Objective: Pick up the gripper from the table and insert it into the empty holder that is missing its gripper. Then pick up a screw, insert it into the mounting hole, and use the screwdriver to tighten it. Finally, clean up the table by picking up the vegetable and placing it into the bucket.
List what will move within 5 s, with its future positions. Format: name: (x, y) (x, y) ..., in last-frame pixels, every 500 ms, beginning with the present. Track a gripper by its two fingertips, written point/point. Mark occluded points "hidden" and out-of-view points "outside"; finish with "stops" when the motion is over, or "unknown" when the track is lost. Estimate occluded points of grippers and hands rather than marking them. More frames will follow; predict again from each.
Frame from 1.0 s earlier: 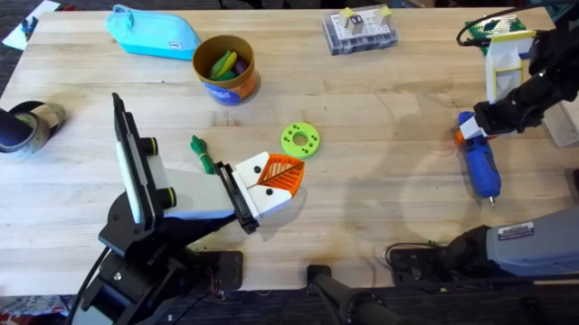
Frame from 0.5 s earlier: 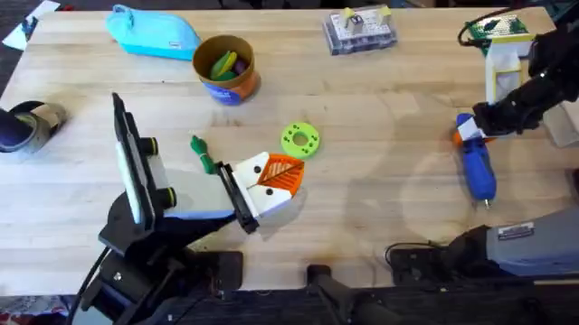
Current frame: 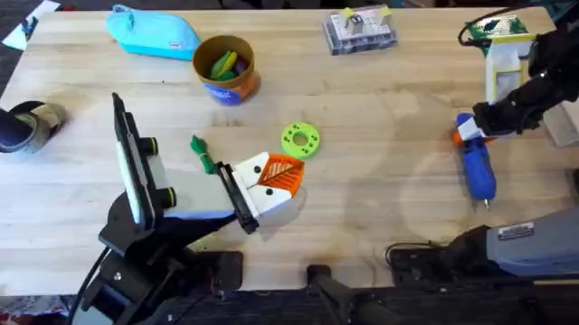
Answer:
blue electric screwdriver: (476, 159) (476, 159) (473, 158) (475, 157) (475, 156) (489, 135) (517, 109) (494, 82) (408, 57) (342, 49) (290, 53)
robot's right gripper: (466, 142)/(466, 142) (465, 142)/(466, 142) (448, 142)/(475, 140) (459, 139)/(469, 138) (461, 138)/(467, 138) (484, 116)/(490, 115) (526, 83)/(533, 82) (516, 54)/(522, 53) (423, 11)/(426, 8) (312, 31)/(315, 28) outside

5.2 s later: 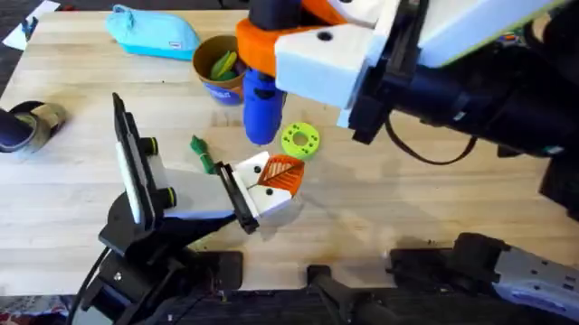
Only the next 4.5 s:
blue electric screwdriver: (269, 54) (260, 63) (254, 68) (255, 70) (255, 72) (272, 68) (293, 62) (333, 67) (369, 91) (365, 107)
robot's right gripper: (246, 18)/(249, 14) (227, 44)/(229, 40) (229, 53)/(231, 50) (230, 56)/(232, 53) (231, 59)/(233, 56) (231, 61)/(233, 58) (239, 17)/(241, 14) (334, 44)/(335, 43) (350, 84)/(351, 83) (341, 117)/(348, 91)

